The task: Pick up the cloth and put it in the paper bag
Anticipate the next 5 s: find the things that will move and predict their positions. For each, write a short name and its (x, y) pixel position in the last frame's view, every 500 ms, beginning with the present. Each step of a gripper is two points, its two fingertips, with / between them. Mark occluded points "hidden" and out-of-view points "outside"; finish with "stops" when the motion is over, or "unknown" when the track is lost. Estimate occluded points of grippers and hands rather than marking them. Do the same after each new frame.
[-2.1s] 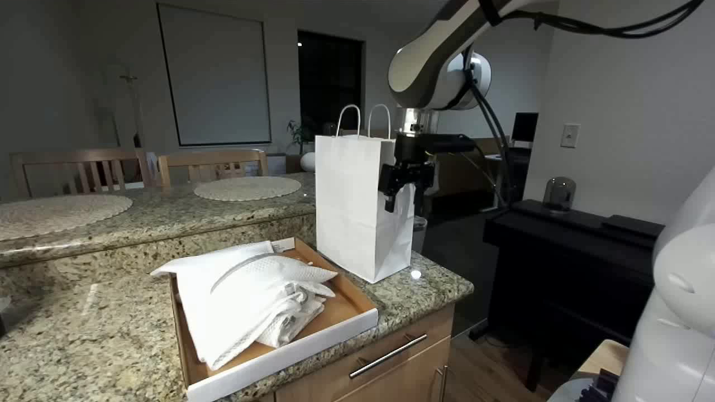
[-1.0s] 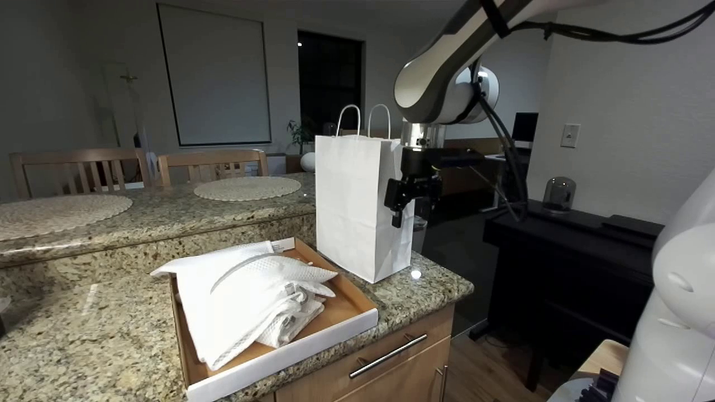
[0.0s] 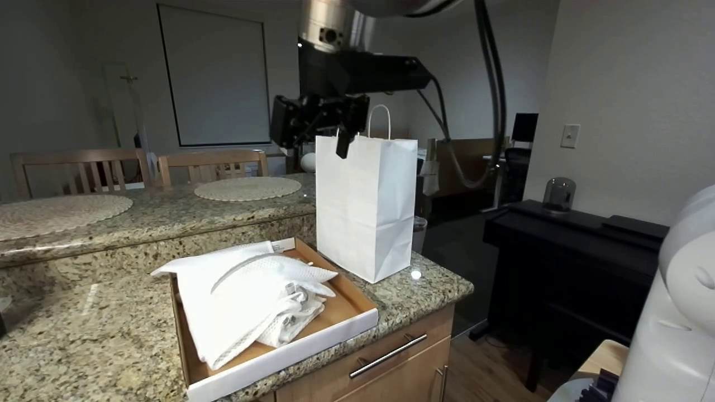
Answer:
gripper: (343, 158)/(298, 169) (302, 187)/(262, 201) (269, 221)/(236, 243) (263, 249)/(232, 271) (263, 257)/(238, 273) (253, 267)/(243, 274) (245, 270)/(241, 272) (223, 224)/(218, 226) (237, 212)/(225, 215) (271, 255)/(246, 269) (261, 258)/(231, 278)

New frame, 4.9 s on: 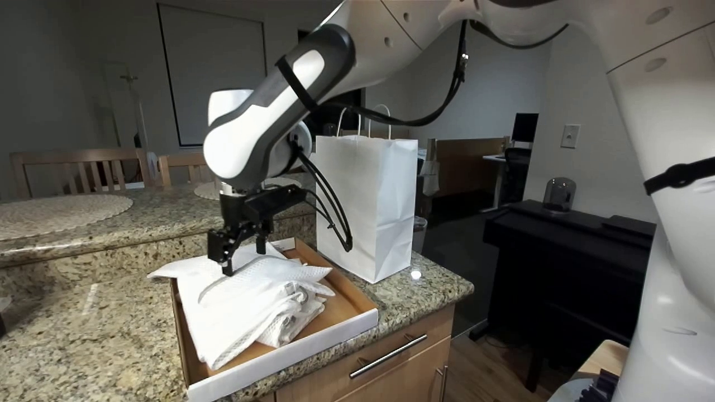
white cloth with grey stripe: (238, 272) (240, 277) (238, 275) (233, 269) (223, 238) (207, 185) (220, 123) (267, 55) (310, 11) (359, 11) (384, 24)
gripper: (260, 254)/(229, 274) (274, 282)/(252, 300) (261, 291)/(249, 298) (240, 283)/(238, 284) (220, 238)/(216, 237) (193, 161)/(188, 159) (200, 64)/(195, 61) outside outside outside outside

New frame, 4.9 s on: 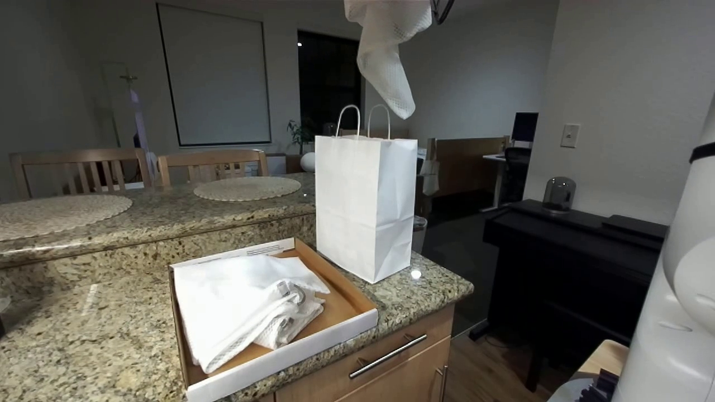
white cloth with grey stripe: (385, 22) (373, 35) (371, 51) (370, 37) (375, 33) (371, 63) (368, 79) (364, 95) (363, 118) stops
gripper: outside (363, 4)/(364, 3) (364, 20)/(366, 20) outside outside (370, 33)/(372, 32) (364, 51)/(366, 50) (364, 53)/(370, 52) (360, 48)/(377, 45) (360, 48)/(384, 41) (368, 30)/(392, 24)

